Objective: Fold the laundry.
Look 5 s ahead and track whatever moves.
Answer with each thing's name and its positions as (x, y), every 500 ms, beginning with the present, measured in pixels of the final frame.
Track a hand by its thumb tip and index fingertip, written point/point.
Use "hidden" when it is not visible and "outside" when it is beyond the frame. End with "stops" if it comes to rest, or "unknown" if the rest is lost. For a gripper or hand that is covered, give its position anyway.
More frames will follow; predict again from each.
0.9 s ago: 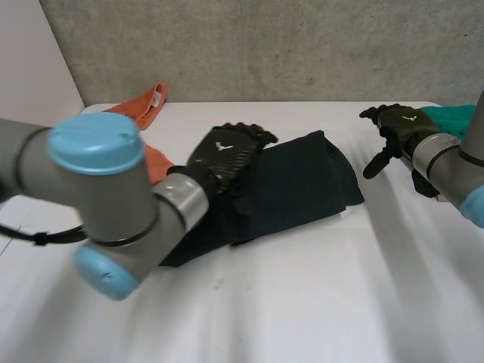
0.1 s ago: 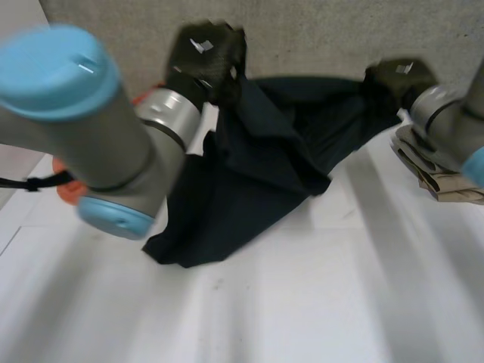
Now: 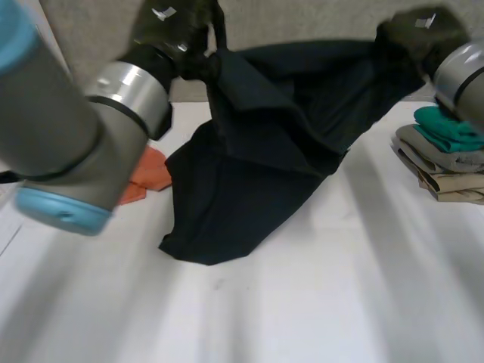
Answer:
black shorts: (272, 140) (286, 151) (263, 193) (259, 201) (259, 191) (266, 170) (276, 145) (272, 72) (261, 216) (270, 249) (269, 253)
left robot hand: (213, 74)/(222, 51) (157, 74)/(168, 53) (167, 99)/(167, 35) (195, 268)/(209, 215) (205, 263)/(218, 237) (190, 184)/(201, 166) (171, 100)/(181, 85) (165, 83)/(175, 67) (175, 291)/(191, 266) (201, 233)/(231, 189) (186, 199)/(207, 168)
right robot hand: (389, 67)/(377, 47) (380, 36)/(365, 21) (353, 119)/(338, 62) (357, 230)/(333, 183) (353, 231)/(332, 201) (362, 171)/(347, 149) (376, 102)/(365, 87) (372, 77)/(361, 57) (365, 248)/(341, 223) (389, 286)/(361, 261) (392, 294)/(363, 268)

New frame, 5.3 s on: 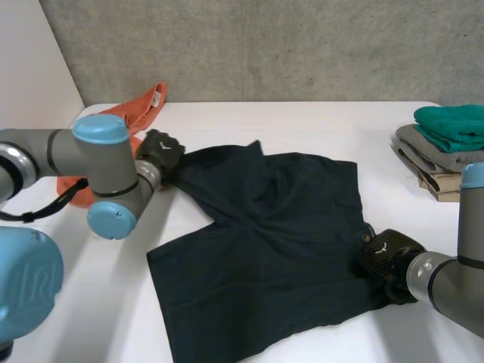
black shorts: (266, 250) (266, 252) (266, 253) (265, 253) (265, 253) (265, 251) (261, 251) (262, 246) (265, 239) (278, 242) (293, 251)
left robot hand: (171, 181)/(182, 163) (174, 192)/(189, 172) (177, 203)/(197, 181) (157, 214)/(172, 190) (180, 208)/(204, 175) (196, 193)/(210, 169) (163, 181)/(183, 127) (180, 264)/(199, 219) (202, 340)/(219, 313) (195, 295)/(213, 268) (189, 261)/(207, 231)
right robot hand: (390, 295)/(361, 268) (391, 295)/(361, 268) (392, 295)/(361, 268) (393, 297)/(362, 267) (395, 297)/(363, 266) (396, 297)/(365, 267) (389, 293)/(357, 258) (383, 269)/(361, 239) (379, 247)/(368, 225) (388, 246)/(373, 225) (397, 240)/(377, 219)

